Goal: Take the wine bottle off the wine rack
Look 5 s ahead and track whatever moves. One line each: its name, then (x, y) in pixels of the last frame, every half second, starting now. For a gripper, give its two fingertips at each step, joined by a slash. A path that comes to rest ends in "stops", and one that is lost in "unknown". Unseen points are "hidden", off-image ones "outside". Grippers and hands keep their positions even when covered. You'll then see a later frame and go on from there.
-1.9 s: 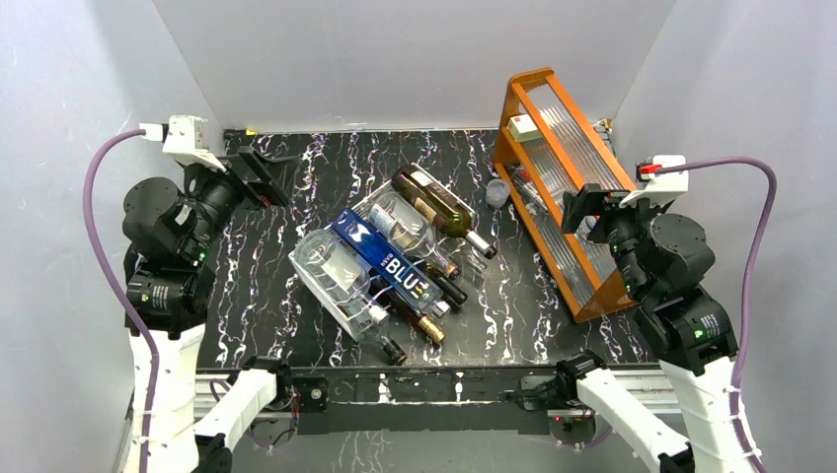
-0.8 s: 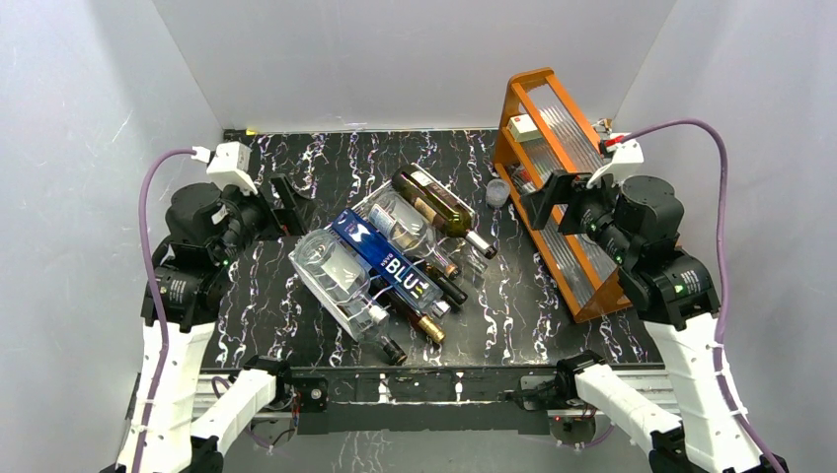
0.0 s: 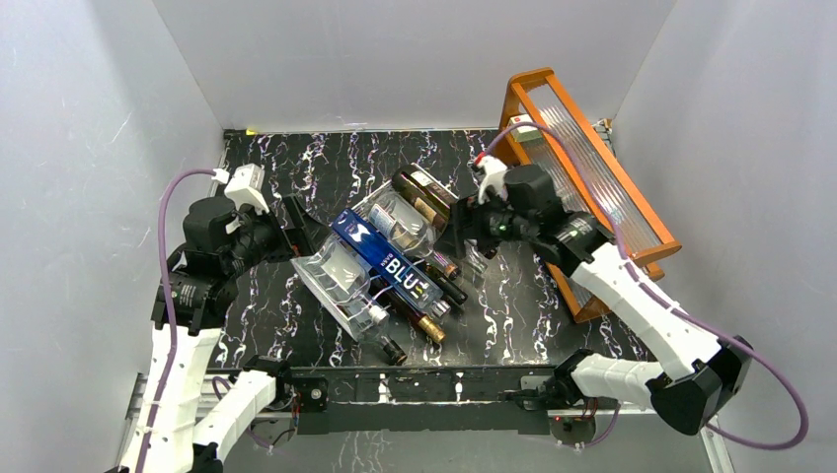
robot's left gripper: (294, 233)/(330, 227) (296, 237)/(332, 230) (293, 243)/(329, 235) (292, 242)/(329, 235) (292, 242)/(329, 235) (293, 242)/(329, 237) (292, 240)/(330, 249) (327, 254)/(349, 295) (345, 249)/(357, 296) (357, 248)/(365, 295) (361, 246)/(368, 280)
robot's right gripper: (435, 245)/(463, 233) (374, 307)/(400, 281) (358, 305)/(384, 284) (357, 312)/(381, 293) (360, 310)/(376, 298) (361, 310)/(373, 302) (361, 300)/(374, 296) (361, 285)/(372, 286) (358, 279)/(371, 282) (348, 271)/(363, 275) (339, 270)/(356, 273)

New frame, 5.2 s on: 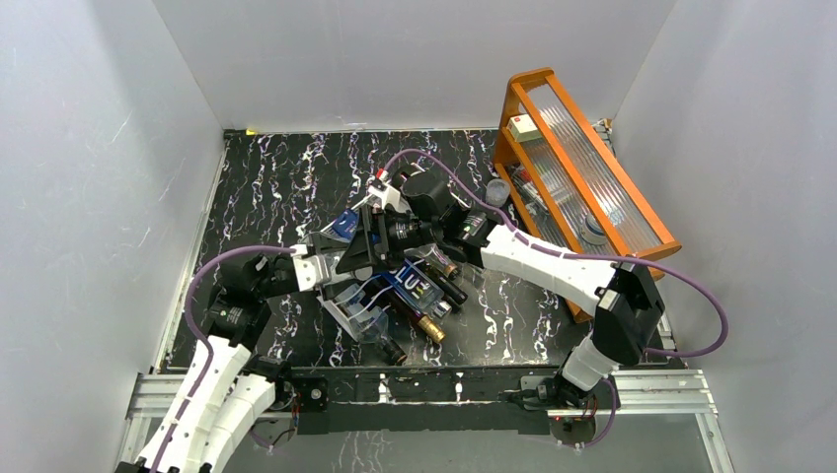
clear glass bottle with silver cap: (333, 263) (328, 259) (326, 253) (324, 242) (318, 236) (311, 215) (302, 190) (291, 163) (301, 164) (306, 157) (306, 155)
robot's left gripper: (361, 248)/(367, 275) (354, 246)/(361, 264) (333, 218)/(344, 230) (320, 202)/(332, 209) (303, 194)/(317, 198) (295, 166)/(310, 167) (289, 139)/(304, 141) (271, 121)/(284, 120) (292, 129)/(303, 129) (294, 121)/(305, 121) (278, 123)/(312, 123)
robot's right gripper: (336, 268)/(354, 271) (365, 211)/(386, 219) (411, 194)/(432, 194) (424, 203)/(449, 199) (422, 212)/(449, 205) (426, 210)/(453, 201) (436, 213)/(465, 202) (440, 202)/(471, 191) (440, 191)/(473, 179) stops

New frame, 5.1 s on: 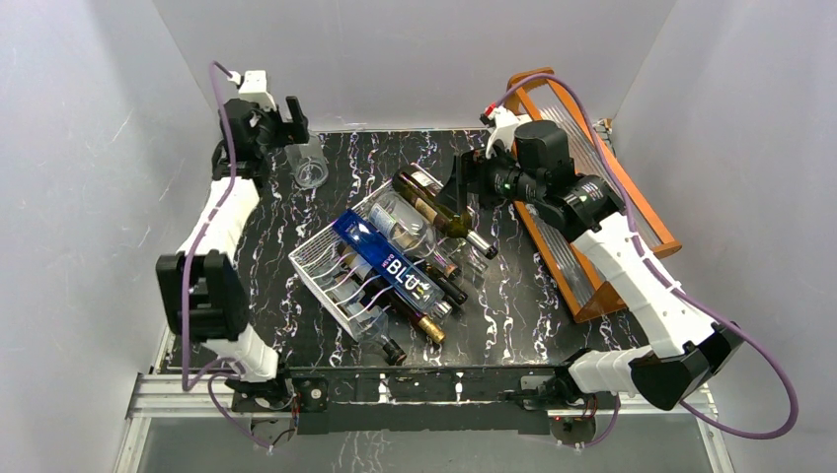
robot's left gripper: (267, 120)/(305, 119) (268, 189)/(306, 182) (299, 203)/(335, 203) (306, 194)/(344, 204) (316, 198)/(351, 213) (325, 206)/(358, 219) (327, 206)/(360, 218) (330, 206)/(362, 217) (345, 212)/(371, 231) (381, 243)/(387, 285) (416, 252)/(409, 299)
robot's right gripper: (436, 198)/(468, 187) (443, 226)/(472, 217) (454, 237)/(485, 233) (446, 261)/(473, 254) (434, 319)/(461, 306) (435, 314)/(457, 303) (429, 316)/(447, 306) (430, 315)/(441, 309) (428, 304)/(440, 298) (427, 300)/(439, 294) (425, 298)/(437, 292)

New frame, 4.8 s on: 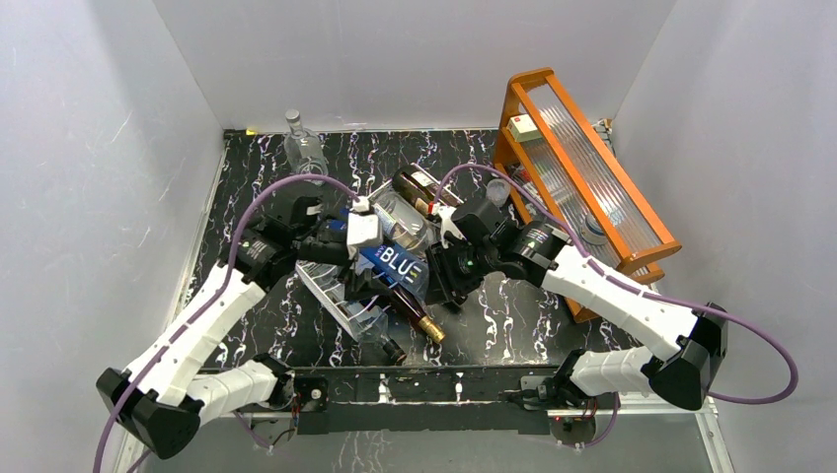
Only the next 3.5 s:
blue square bottle: (386, 256) (386, 256) (387, 256) (386, 255) (379, 252) (369, 246) (362, 231) (369, 215)
robot's left gripper: (395, 245)/(394, 291) (422, 252)/(414, 298) (429, 254)/(419, 298) (431, 260)/(422, 293) (423, 251)/(418, 285) (409, 226)/(414, 259) (379, 188)/(399, 214) (357, 159)/(384, 173)
robot's right gripper: (426, 300)/(438, 294) (425, 298)/(437, 292) (424, 298)/(436, 292) (426, 296)/(438, 290) (410, 281)/(436, 265) (458, 231)/(489, 214) (457, 227)/(491, 209) (461, 226)/(497, 206)

